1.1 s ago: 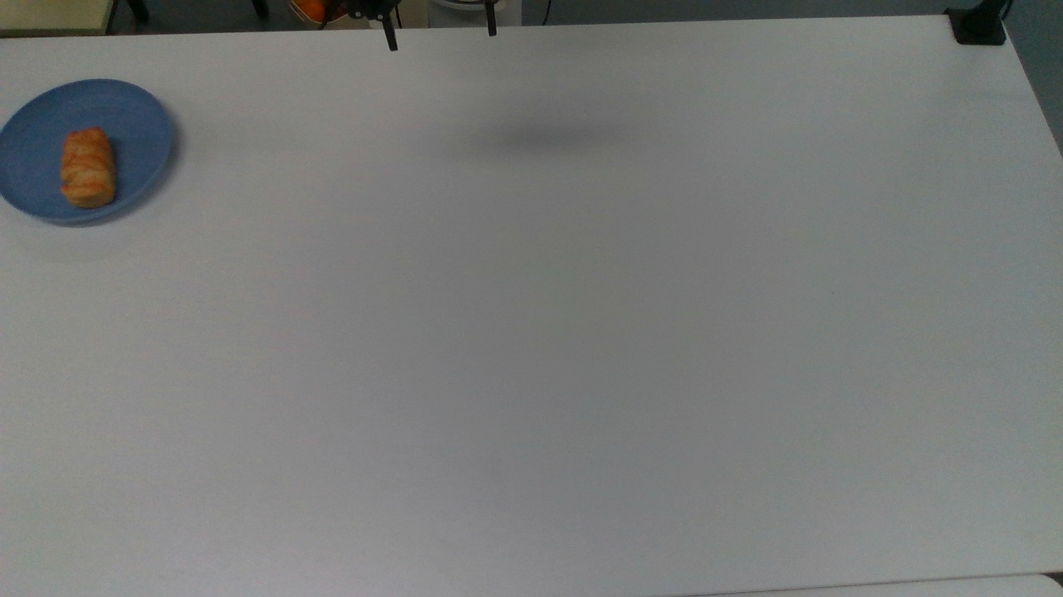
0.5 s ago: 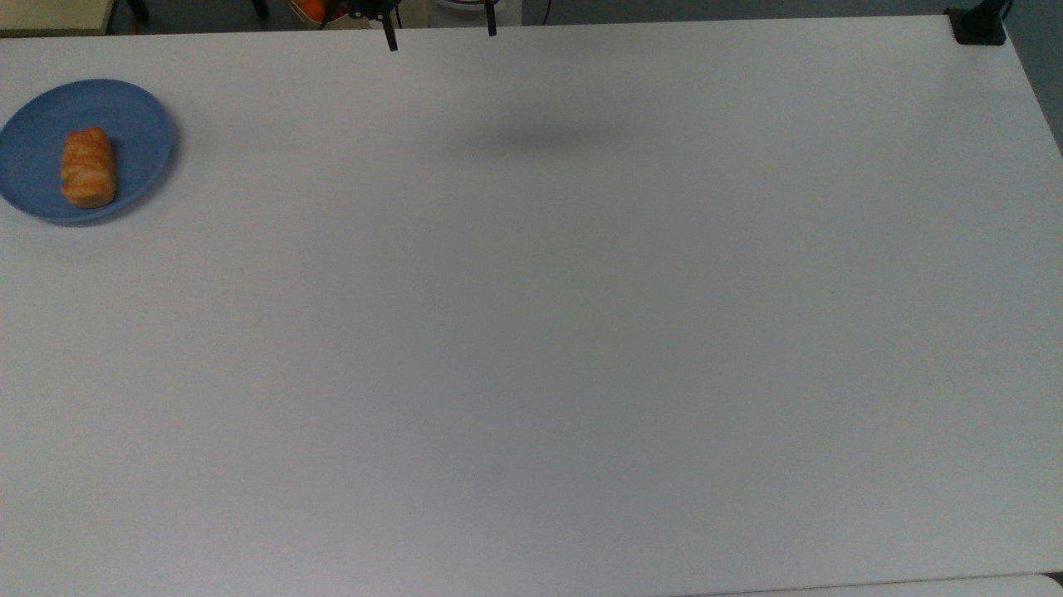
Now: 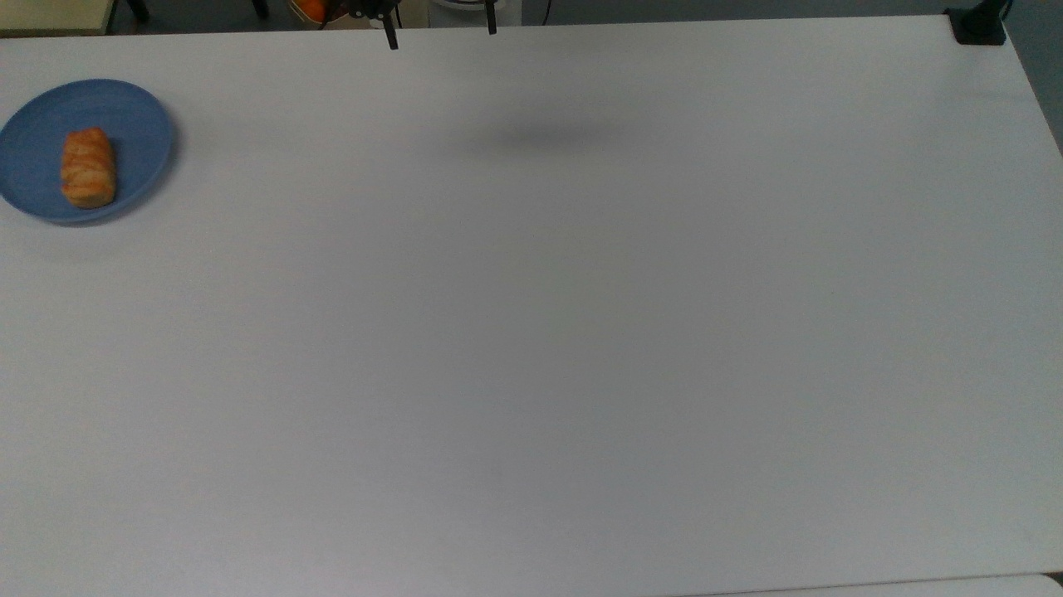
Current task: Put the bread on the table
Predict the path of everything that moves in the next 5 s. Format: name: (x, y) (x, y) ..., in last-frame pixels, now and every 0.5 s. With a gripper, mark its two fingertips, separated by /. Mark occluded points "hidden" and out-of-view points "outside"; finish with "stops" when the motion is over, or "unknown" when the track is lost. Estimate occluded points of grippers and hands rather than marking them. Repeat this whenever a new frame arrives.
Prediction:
golden bread roll: (88, 168) (88, 168) (88, 168) (88, 168) (88, 168) (88, 168) (88, 168) (89, 168) (90, 168) (77, 151) (92, 127)
gripper: (397, 42)/(487, 29) (347, 34)/(431, 6) (238, 18)/outside (86, 25)/(179, 13) (20, 78)/(111, 77) (22, 120)/(107, 122) (33, 150)/(112, 152) (47, 170)/(122, 172) (73, 176)/(111, 176) (72, 171)/(92, 171) (69, 132)/(91, 132)

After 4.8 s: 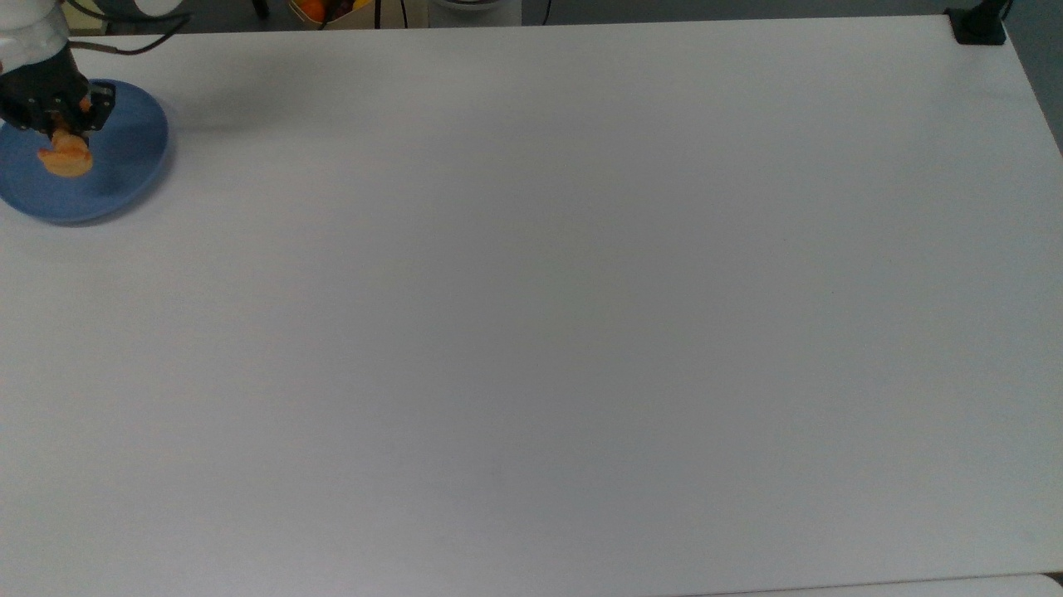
golden bread roll: (66, 136) (138, 110) (365, 121) (565, 156) (739, 206) (771, 267) (775, 302) (766, 320) stops
gripper: (60, 146)/(81, 146) (126, 120)/(150, 118) (354, 129)/(377, 126) (573, 149)/(596, 145) (721, 218)/(744, 214) (762, 284)/(783, 279) (761, 320)/(785, 315) (739, 322)/(806, 306) (707, 285)/(785, 276) (610, 148)/(696, 155) (497, 15)/(588, 27)

